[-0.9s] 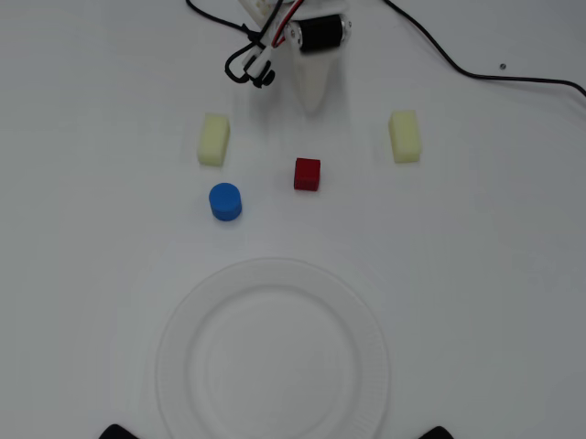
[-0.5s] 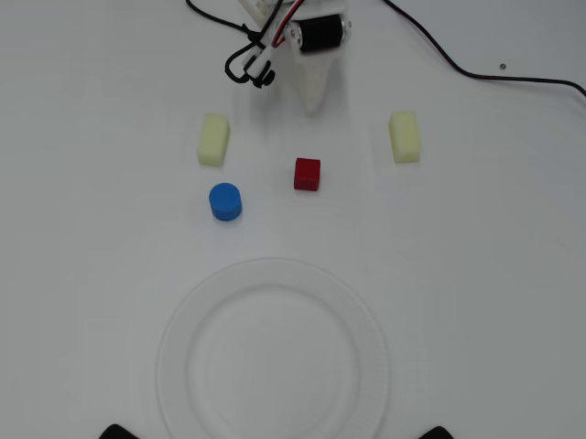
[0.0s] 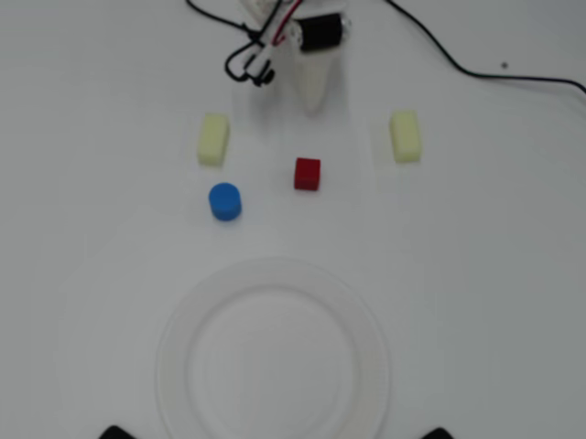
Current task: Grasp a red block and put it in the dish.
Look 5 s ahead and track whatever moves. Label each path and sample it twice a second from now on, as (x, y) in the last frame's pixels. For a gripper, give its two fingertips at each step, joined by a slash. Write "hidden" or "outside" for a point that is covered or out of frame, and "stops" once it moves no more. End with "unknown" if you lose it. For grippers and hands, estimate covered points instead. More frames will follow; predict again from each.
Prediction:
red block: (307, 175) (307, 175) (307, 175) (301, 172) (299, 171) (296, 169) (288, 174) (283, 189) (278, 288) (289, 345) (302, 370)
white robot gripper: (311, 112)/(307, 107) (292, 111)/(287, 103) (314, 166)/(300, 141) (327, 191)/(307, 155) (304, 200)/(295, 159) (302, 190)/(292, 163) (299, 191)/(286, 169) (297, 206)/(279, 180) (292, 307)/(278, 280) (288, 339)/(277, 300) (290, 299)/(275, 249)

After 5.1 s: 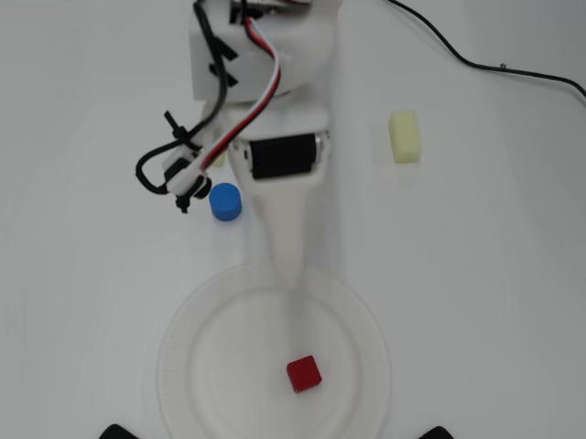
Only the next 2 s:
white robot gripper: (290, 288)/(274, 237) (300, 179)/(279, 127) (312, 151)/(286, 110) (303, 125)/(289, 106) (294, 113)/(291, 106)

